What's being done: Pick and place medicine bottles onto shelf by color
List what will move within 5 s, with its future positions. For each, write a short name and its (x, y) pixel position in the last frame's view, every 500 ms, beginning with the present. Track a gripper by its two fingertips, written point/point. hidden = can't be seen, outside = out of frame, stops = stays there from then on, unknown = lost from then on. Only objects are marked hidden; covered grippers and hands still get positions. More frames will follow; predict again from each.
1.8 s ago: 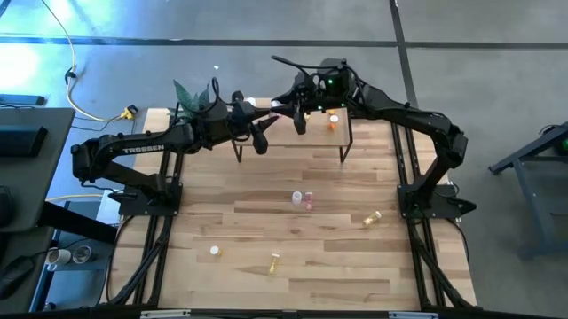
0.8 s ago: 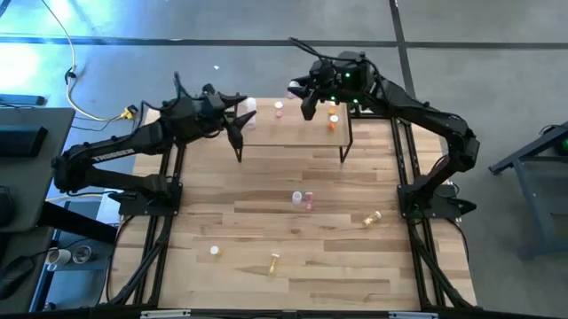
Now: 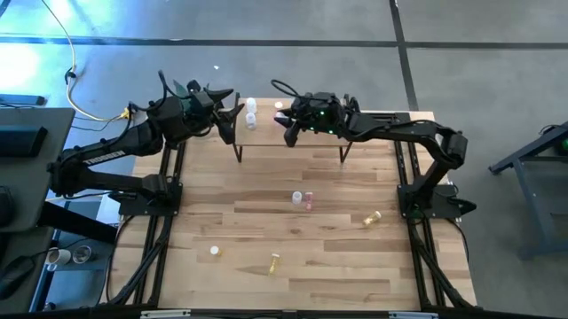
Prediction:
robot's left gripper: (234, 91)/(244, 104) (233, 91)/(244, 104) (233, 91)/(244, 104) (233, 91)/(244, 104) (233, 91)/(244, 104) (233, 91)/(244, 104) (233, 91)/(244, 104) (233, 91)/(244, 104) (233, 91)/(244, 104) (236, 98)/(245, 112) (235, 105)/(242, 118)
robot's right gripper: (275, 118)/(278, 113) (272, 122)/(274, 117) (273, 124)/(275, 119) (272, 126)/(274, 121) (273, 126)/(275, 121) (273, 126)/(277, 119) (274, 124)/(277, 117) (273, 122)/(276, 115) (268, 114)/(272, 107) (274, 113)/(278, 105) (289, 140)/(292, 132)

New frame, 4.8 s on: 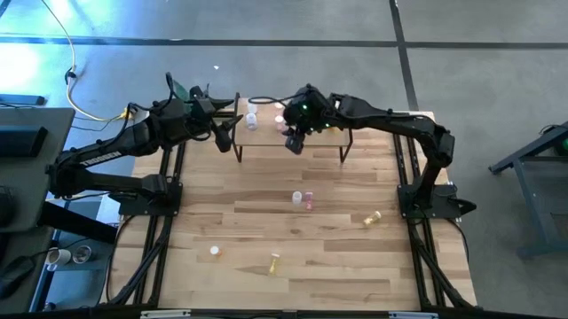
robot's left gripper: (234, 102)/(243, 115) (239, 112)/(245, 126) (240, 133)/(246, 144) (237, 162)/(242, 174) (243, 181)/(247, 193) (237, 207)/(239, 221) (210, 230)/(209, 246) (198, 239)/(197, 255) (202, 245)/(204, 261) (209, 242)/(213, 256) (217, 242)/(222, 254)
robot's right gripper: (283, 133)/(286, 125) (306, 149)/(309, 141) (330, 168)/(334, 162) (341, 189)/(345, 183) (342, 197)/(346, 190) (338, 197)/(343, 192) (331, 198)/(336, 194) (323, 195)/(328, 191) stops

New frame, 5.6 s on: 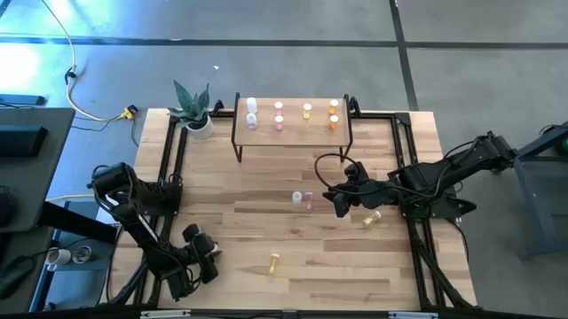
orange medicine bottle: (216, 250) (217, 255) hidden hidden hidden (306, 196) (306, 188) (304, 189) (302, 190) (301, 196) (301, 198)
robot's left gripper: (218, 244)/(221, 251) (221, 251)/(223, 256) (238, 248)/(239, 253) (264, 233)/(265, 239) (301, 209)/(301, 215) (314, 191)/(315, 198) (314, 187)/(315, 193) (309, 191)/(311, 196) (307, 197)/(308, 202) (304, 203)/(305, 208) (304, 205)/(305, 210)
robot's right gripper: (323, 194)/(328, 190) (322, 194)/(327, 189) (318, 195)/(322, 189) (318, 195)/(321, 186) (321, 189)/(323, 177) (317, 184)/(317, 172) (312, 173)/(312, 161) (309, 184)/(308, 173) (303, 191)/(302, 181) (300, 201)/(299, 192) (299, 204)/(298, 195)

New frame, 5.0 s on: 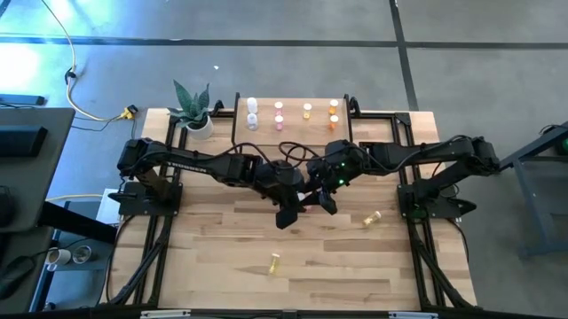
orange medicine bottle: (301, 198) (301, 198) (301, 198) (302, 198) (313, 185) (334, 160) (362, 127) (379, 105) (354, 128) (337, 135) (334, 136)
robot's left gripper: (304, 205)/(305, 210) (304, 204)/(305, 209) (304, 204)/(305, 209) (304, 201)/(306, 211) (297, 194)/(300, 206) (297, 176)/(300, 188) (287, 135)/(290, 148) (263, 100)/(270, 113) (257, 92)/(264, 104) (254, 88)/(262, 101) (254, 88)/(262, 101)
robot's right gripper: (299, 204)/(298, 195) (299, 204)/(298, 196) (299, 202)/(298, 197) (300, 202)/(299, 197) (308, 189)/(308, 184) (323, 162)/(324, 157) (355, 114)/(358, 110) (379, 105)/(385, 102) (350, 129)/(354, 126) (332, 132)/(336, 128) (331, 135)/(335, 131)

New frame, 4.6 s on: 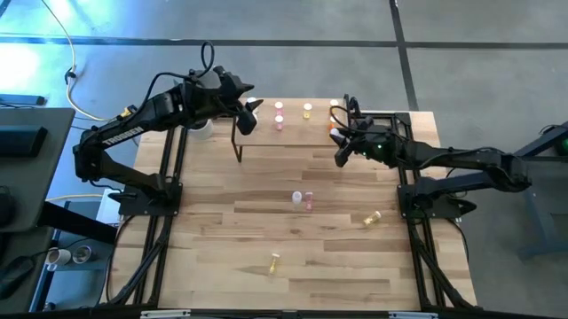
robot's right gripper: (330, 134)/(334, 130) (332, 135)/(336, 131) (332, 134)/(336, 130) (329, 134)/(333, 131) (329, 135)/(334, 131) (329, 132)/(334, 128) (329, 134)/(334, 130) (329, 135)/(335, 131) (328, 136)/(335, 131) (329, 139)/(337, 134) (334, 145)/(341, 140)

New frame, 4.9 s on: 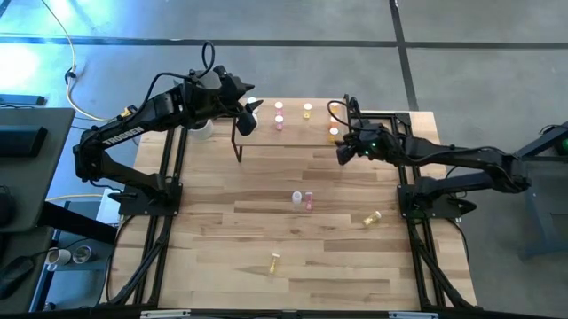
robot's left gripper: (254, 88)/(262, 101) (249, 88)/(256, 102) (238, 92)/(245, 104) (244, 136)/(248, 147) (255, 174)/(257, 186) (256, 179)/(258, 191) stops
robot's right gripper: (335, 142)/(342, 137) (329, 168)/(334, 164) (319, 171)/(321, 164) (321, 179)/(322, 167) (338, 202)/(341, 194) (350, 214)/(359, 211) (352, 217)/(362, 217) (358, 219)/(369, 221) (363, 219)/(374, 222) (366, 219)/(377, 219) (365, 220)/(367, 210)

